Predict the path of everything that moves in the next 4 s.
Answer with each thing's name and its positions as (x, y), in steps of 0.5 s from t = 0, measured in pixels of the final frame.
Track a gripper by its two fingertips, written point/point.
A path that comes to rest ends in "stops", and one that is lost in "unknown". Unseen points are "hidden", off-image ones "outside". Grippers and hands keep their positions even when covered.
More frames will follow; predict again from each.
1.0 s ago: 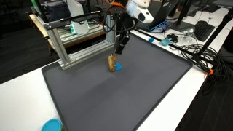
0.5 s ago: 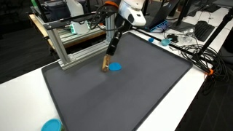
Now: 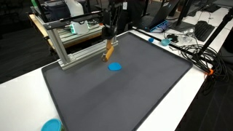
wooden dough roller: (108, 51) (119, 27) (115, 30) (110, 30) (106, 31) (101, 32) (102, 29) (101, 28) (99, 28)
gripper: (108, 33)/(112, 29) (116, 0)/outside (111, 9)/(117, 6) (106, 12)/(113, 9) (104, 11)/(111, 10) (97, 13)/(104, 12) (97, 10)/(103, 8) (95, 9)/(101, 7) (91, 6)/(103, 2)

